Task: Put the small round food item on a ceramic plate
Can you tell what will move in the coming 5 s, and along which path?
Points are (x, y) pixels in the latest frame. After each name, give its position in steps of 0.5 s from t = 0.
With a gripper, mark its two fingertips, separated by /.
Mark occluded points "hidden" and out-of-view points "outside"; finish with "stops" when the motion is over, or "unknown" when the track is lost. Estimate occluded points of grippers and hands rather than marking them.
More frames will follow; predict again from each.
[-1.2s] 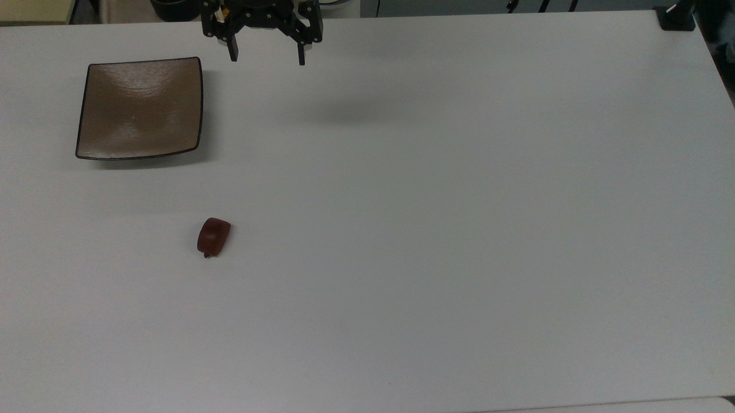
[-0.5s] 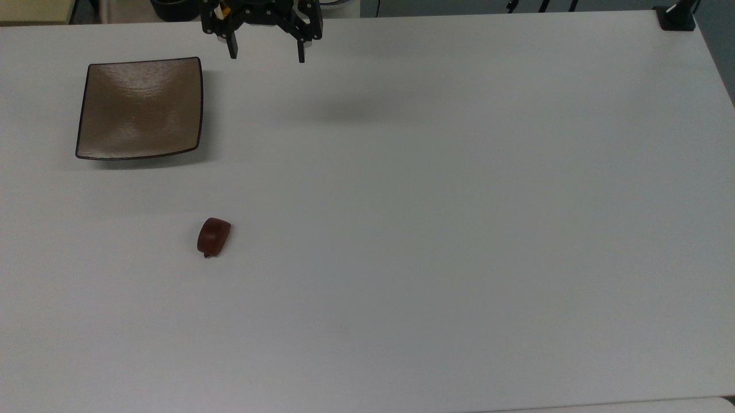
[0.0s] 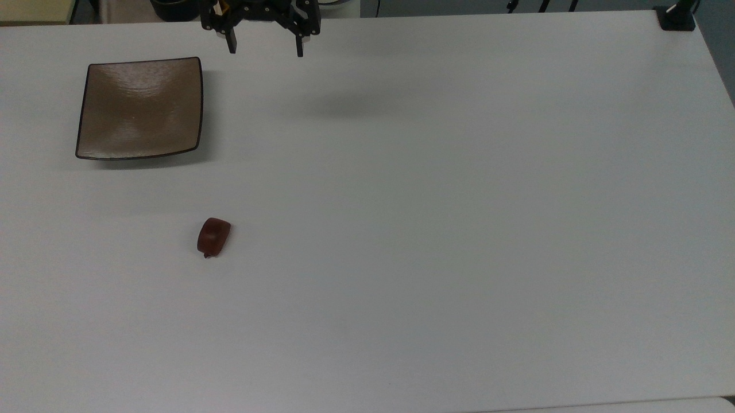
gripper: (236, 49)/(297, 52) (233, 42)/(294, 48) (224, 75)/(283, 92) (207, 128)/(260, 156) (187, 176)/(235, 208) (176, 210)/(222, 244) (180, 226)/(223, 261) (175, 225)/(215, 260) (183, 223)/(221, 257) (191, 223)/(229, 256) (207, 239)/(220, 249)

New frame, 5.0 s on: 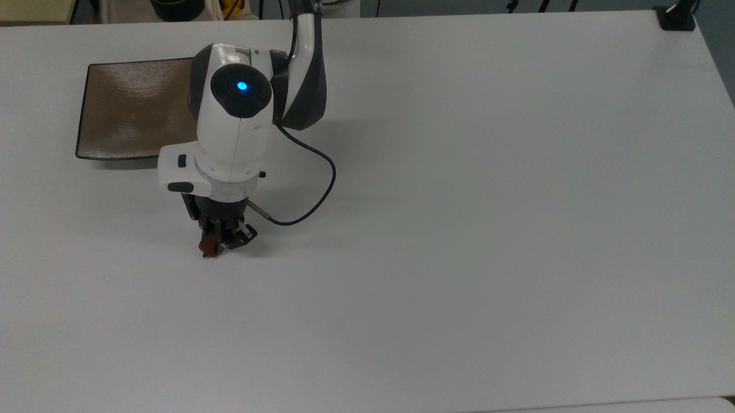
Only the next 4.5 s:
small reddish-brown food item: (212, 237) (205, 229) (182, 162) (156, 104) (145, 93) (154, 115) (162, 115) stops
gripper: (208, 239)/(219, 249) (202, 234)/(209, 238) (180, 168)/(187, 171) (152, 100)/(158, 102) (143, 95)/(148, 96) (141, 115)/(159, 119) (112, 99)/(161, 112) (111, 61)/(161, 75) (127, 34)/(181, 44) (211, 40)/(269, 46)

